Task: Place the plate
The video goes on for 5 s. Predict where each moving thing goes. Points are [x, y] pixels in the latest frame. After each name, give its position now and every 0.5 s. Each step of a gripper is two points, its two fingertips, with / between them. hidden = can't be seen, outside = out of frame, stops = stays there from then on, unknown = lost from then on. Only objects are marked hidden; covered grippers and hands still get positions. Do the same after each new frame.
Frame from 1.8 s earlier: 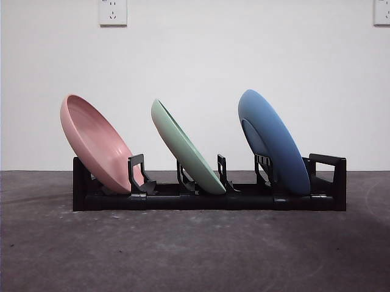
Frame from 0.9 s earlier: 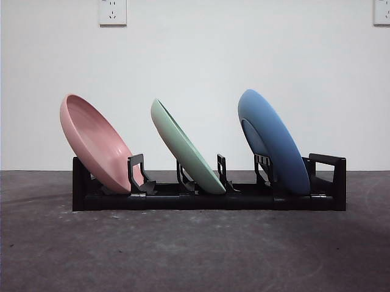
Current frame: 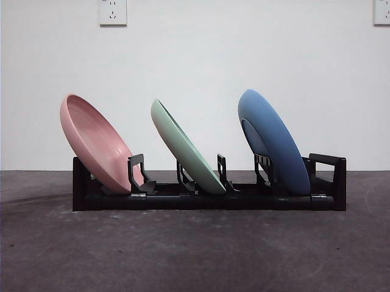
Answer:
blue plate: [274, 142] [274, 142] [274, 142] [274, 142] [273, 142] [264, 115] [288, 67] [308, 132] [295, 192] [208, 225] [198, 236]
right gripper: outside outside [265, 35]/[295, 54] [241, 85]/[263, 95] [243, 97]/[250, 99] [236, 70]/[241, 71] [258, 15]/[263, 14] [287, 106]/[293, 103] [279, 190]/[286, 183] [188, 248]/[195, 233] [175, 220]/[189, 200]

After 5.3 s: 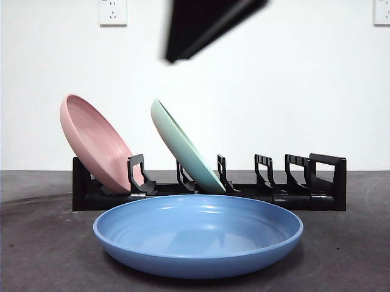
pink plate: [102, 144] [102, 144] [102, 144] [102, 144] [100, 143] [102, 144] [102, 144] [101, 144] [97, 131] [91, 88] [82, 57]
left gripper: outside [2, 52]/[41, 39] [51, 83]/[86, 82] [65, 105]/[87, 108] [66, 95]/[77, 96] [50, 91]/[84, 95] [58, 96]/[92, 101] [68, 104]/[80, 108] [64, 94]/[69, 96] [55, 55]/[60, 57] [43, 23]/[47, 25]
right gripper: [169, 61]/[185, 58] [291, 80]/[307, 83] [294, 82]/[309, 85] [296, 84]/[312, 88] [297, 85]/[313, 89] [298, 86]/[313, 90] [299, 86]/[314, 91] [300, 89]/[316, 92] stops

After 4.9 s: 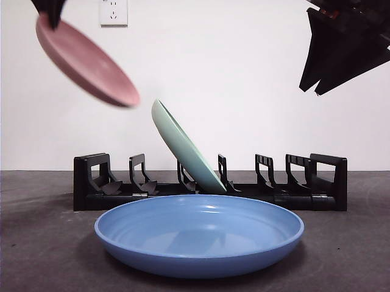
pink plate: [87, 60] [61, 46] [61, 51] [92, 111] [151, 169] [182, 217] [192, 222] [196, 224] stops
left gripper: [49, 27]/[54, 29] [16, 7]/[21, 9] outside [1, 90]/[7, 89] [56, 159]/[68, 155] [89, 206]/[99, 203] [81, 217]/[112, 203] [59, 204]/[102, 189] outside outside outside
right gripper: [302, 91]/[318, 94] [302, 91]/[318, 94] [302, 91]/[318, 95] [303, 92]/[319, 96] [304, 92]/[320, 97] [305, 94]/[321, 97] [305, 94]/[321, 97] [284, 75]/[300, 82] [220, 56]/[238, 68] [144, 76]/[166, 91] [137, 100]/[161, 108]

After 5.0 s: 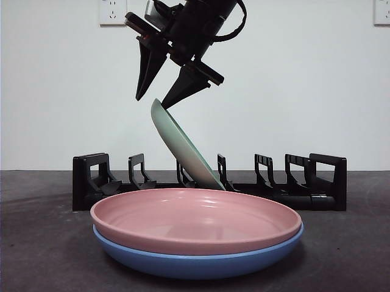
green plate: [186, 147] [186, 147] [184, 142] [178, 105] [185, 45] [211, 14] [215, 78] [196, 174] [186, 207] [181, 210] [199, 216]
right gripper: [137, 100]/[161, 108] [145, 103]/[158, 106] [149, 100]/[154, 100] [146, 60]/[151, 60] [148, 1]/[152, 0] outside [171, 109]/[182, 102] [142, 179]/[154, 170] [135, 230]/[149, 217] [120, 228]/[140, 214] [130, 173]/[147, 167]

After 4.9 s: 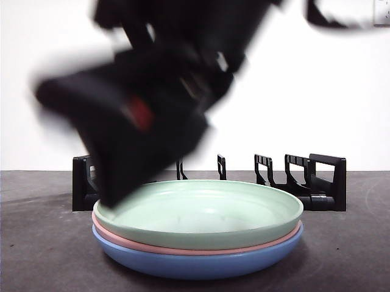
left gripper: outside outside outside [26, 36]/[43, 27] [32, 37]/[37, 34] outside outside outside outside outside outside
right gripper: [106, 206]/[122, 198] [190, 89]/[211, 87] [278, 22]/[301, 23] [341, 35]/[353, 37] [348, 37]/[352, 39] [348, 36]/[352, 39] [348, 34]/[352, 38] [359, 31]/[363, 34] outside outside outside

